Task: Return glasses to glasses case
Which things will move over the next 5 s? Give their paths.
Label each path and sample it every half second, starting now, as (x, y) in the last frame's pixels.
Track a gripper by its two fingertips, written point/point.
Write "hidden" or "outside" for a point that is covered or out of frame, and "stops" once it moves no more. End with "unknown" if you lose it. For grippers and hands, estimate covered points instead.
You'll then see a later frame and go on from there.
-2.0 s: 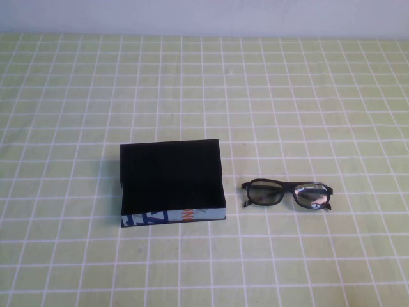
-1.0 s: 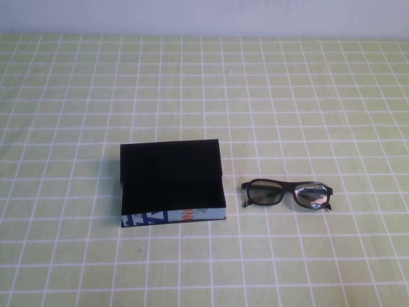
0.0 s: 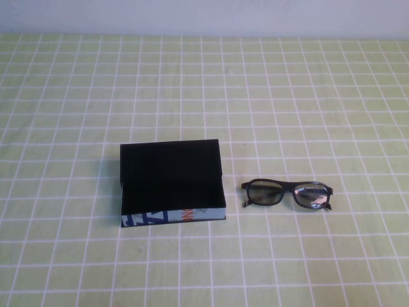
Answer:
black-framed glasses: (287, 194) (287, 194) (287, 194) (287, 194) (287, 194) (287, 194) (287, 194) (288, 194) (291, 195) (272, 172) (173, 183)
robot's right gripper: outside (396, 252)/(396, 252) (365, 244)/(365, 244) (291, 218)/(291, 218) (293, 187)/(293, 177) (289, 191)/(285, 169) (289, 197)/(286, 177) (288, 201)/(286, 184) (290, 199)/(289, 195) (269, 177)/(269, 173) (170, 187)/(169, 182)

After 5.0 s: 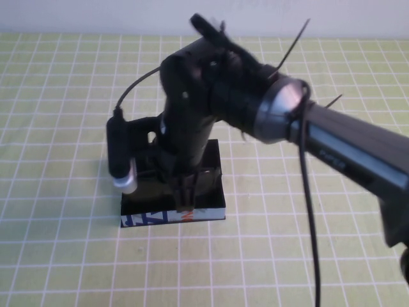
black-framed glasses: (173, 183) (169, 191) (169, 199) (171, 199) (173, 200) stops
robot's left gripper: outside outside outside outside outside outside outside outside (45, 257)/(45, 257) (150, 241)/(150, 241) (168, 234)/(168, 234)
robot's right gripper: (170, 187)/(169, 182) (167, 198)/(167, 194) (173, 203)/(172, 199) (174, 202)/(174, 198) (176, 200)/(173, 181) (215, 139)/(216, 137) (228, 127)/(228, 127) (219, 127)/(219, 127) (218, 127)/(218, 127) (216, 127)/(216, 127) (211, 114)/(211, 114)

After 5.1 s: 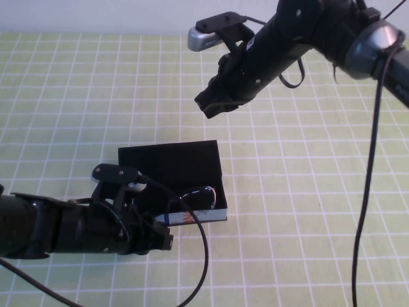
robot's right gripper: (207, 112)/(207, 112) (190, 111)/(190, 111) (191, 141)/(191, 141) (198, 117)/(198, 117) (204, 132)/(204, 132) (195, 132)/(195, 132) (193, 142)/(193, 142) (201, 143)/(201, 143) (196, 143)/(196, 143) (193, 135)/(193, 135) (209, 131)/(209, 131)

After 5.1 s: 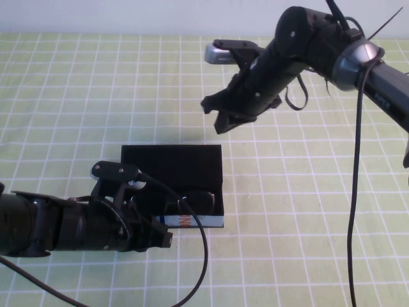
black glasses case with printed side: (171, 187) (171, 187) (171, 195) (170, 204) stops
robot's left gripper: (166, 231)/(166, 231) (166, 231)/(166, 231) (165, 231)/(165, 231) (164, 233)/(164, 233) (166, 245)/(166, 245) (78, 187)/(78, 187) (18, 261)/(18, 261) (15, 259)/(15, 259) stops
robot's right gripper: (219, 129)/(219, 129) (220, 156)/(220, 156) (217, 157)/(217, 157) (213, 192)/(213, 192) (218, 206)/(218, 206) (219, 174)/(219, 174) (288, 189)/(288, 189) (350, 207)/(350, 207) (370, 229)/(370, 229) outside outside

